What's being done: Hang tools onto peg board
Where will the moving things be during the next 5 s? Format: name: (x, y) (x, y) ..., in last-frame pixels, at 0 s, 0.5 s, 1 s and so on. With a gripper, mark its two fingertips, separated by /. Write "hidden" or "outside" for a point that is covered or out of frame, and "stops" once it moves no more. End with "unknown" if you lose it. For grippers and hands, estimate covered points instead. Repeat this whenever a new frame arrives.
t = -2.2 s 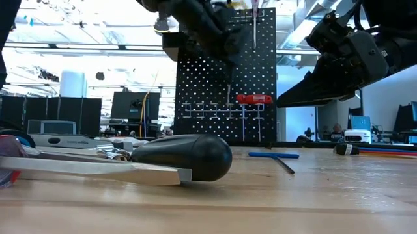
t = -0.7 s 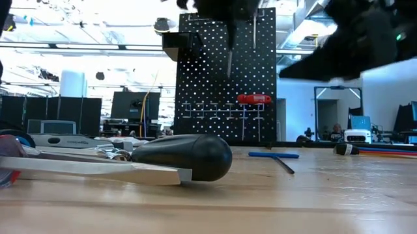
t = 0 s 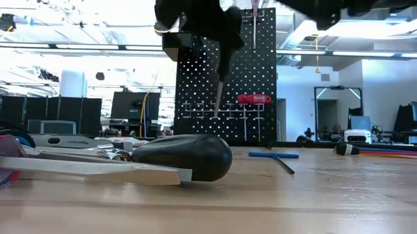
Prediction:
ribbed black screwdriver: (225, 60) (236, 68) (235, 71) (235, 73) (233, 95) (239, 140) (227, 163) (227, 163) (226, 163) (225, 163) (233, 105)
robot's left gripper: (237, 42)/(239, 47) (246, 55)/(250, 59) (246, 49)/(251, 53) (244, 54)/(249, 59) (233, 61)/(239, 68) (208, 90)/(201, 105) (188, 118)/(152, 127) (173, 133)/(151, 135) (170, 163)/(148, 167) (166, 156)/(159, 158) (158, 133)/(158, 133)
robot's right gripper: outside (246, 27)/(247, 37) (234, 33)/(239, 37) (235, 39)/(237, 40) (243, 54)/(244, 54) (257, 64)/(257, 66) (291, 73)/(268, 87) (283, 70)/(264, 85) (284, 73)/(264, 87) (283, 73)/(264, 86) (303, 59)/(286, 65)

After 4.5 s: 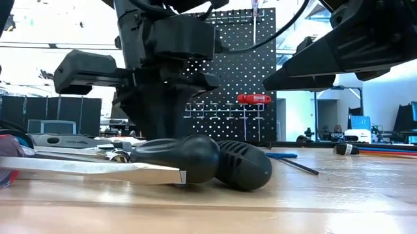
ribbed black screwdriver: (225, 163) (233, 105) (231, 32) (232, 15) (240, 14) (235, 41) (227, 62) (231, 69) (232, 75) (233, 86) (230, 102)
robot's left gripper: (166, 156)/(159, 158) (158, 133)/(158, 133) (192, 83)/(192, 83) (198, 66)/(198, 66) (190, 81)/(190, 80) (166, 111)/(167, 114) stops
robot's right gripper: (283, 73)/(264, 86) (303, 59)/(286, 65) (254, 23)/(256, 35) outside/(241, 9) outside (225, 32)/(229, 31) (219, 54)/(223, 54) (225, 58)/(229, 57) (227, 66)/(231, 65) (227, 75)/(232, 74) (224, 82)/(231, 80)

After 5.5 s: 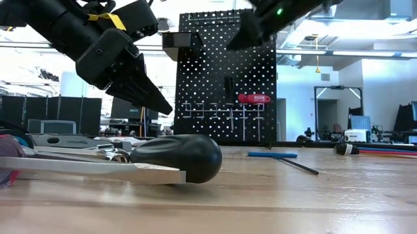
robot's left gripper: (168, 109)/(169, 112) (167, 110)/(169, 112) (167, 110)/(169, 112) (168, 110)/(169, 112) (167, 110)/(169, 113) (167, 111)/(169, 113) (167, 111)/(168, 113) (167, 111)/(168, 113) (169, 109)/(170, 111) (145, 104)/(140, 108) (119, 69)/(110, 70)
robot's right gripper: (227, 49)/(233, 49) (270, 72)/(269, 72) (299, 128)/(302, 128) (273, 135)/(277, 136) (265, 153)/(269, 154) (269, 149)/(272, 149) (271, 147)/(274, 146) (274, 119)/(275, 119) (244, 31)/(242, 35) (195, 45)/(190, 54) (163, 97)/(157, 98)

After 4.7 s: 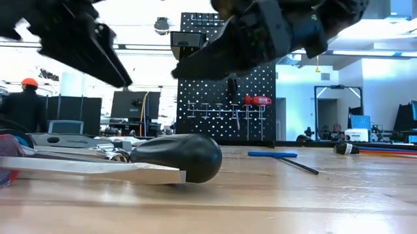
gray comfort-grip screwdriver: (83, 143) (83, 143) (83, 143) (83, 143) (83, 143) (86, 143) (90, 143) (97, 143) stops
robot's left gripper: (130, 84)/(122, 86) (117, 73)/(109, 75) (89, 85)/(78, 87) (70, 86)/(60, 89) (71, 85)/(61, 87) stops
robot's right gripper: (177, 70)/(172, 77) (161, 92)/(156, 94) (164, 155)/(161, 151) (156, 163)/(156, 161) (154, 140)/(154, 138) (162, 150)/(162, 147) (155, 145)/(155, 143) (171, 163)/(171, 159) (174, 179)/(174, 177) (173, 167)/(173, 167) (170, 153)/(170, 153)

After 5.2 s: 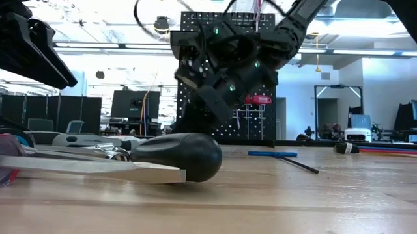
gray and black screwdriver: (98, 141) (98, 141) (106, 141) (135, 133) (185, 90) (223, 23) (239, 3) (244, 4) (246, 7) (246, 11) (246, 16)
robot's right gripper: (163, 143)/(163, 143) (161, 157)/(161, 151) (176, 168)/(175, 167) (180, 166)/(180, 166) (212, 117)/(212, 117) (229, 32)/(230, 32) (240, 16)/(240, 16) (246, 19)/(246, 19) (245, 29)/(246, 30) (232, 37)/(240, 39) (229, 32)/(234, 35)

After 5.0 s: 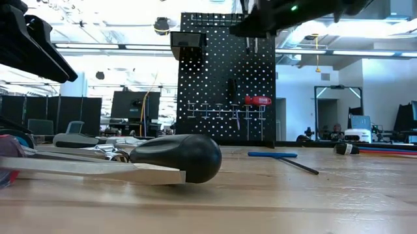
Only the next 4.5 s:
gray comfort-grip screwdriver: (96, 142) (96, 142) (96, 142) (96, 142) (96, 142) (104, 143) (113, 136) (126, 120) (138, 104) (137, 107)
robot's left gripper: (74, 76)/(65, 78) (75, 75)/(64, 78) (66, 119)/(66, 123) (51, 132)/(45, 133) (52, 135)/(45, 135) (68, 132)/(61, 134) (76, 147)/(68, 149) (82, 144)/(76, 144) (101, 106)/(95, 104) (99, 107)/(93, 104)
robot's right gripper: (229, 32)/(234, 35) (247, 51)/(231, 64) (190, 84)/(186, 88) (189, 84)/(186, 89) (188, 85)/(185, 90) (188, 85)/(185, 90) (188, 85)/(185, 90) (187, 86)/(185, 91) (171, 97)/(176, 93) (175, 124)/(179, 120)

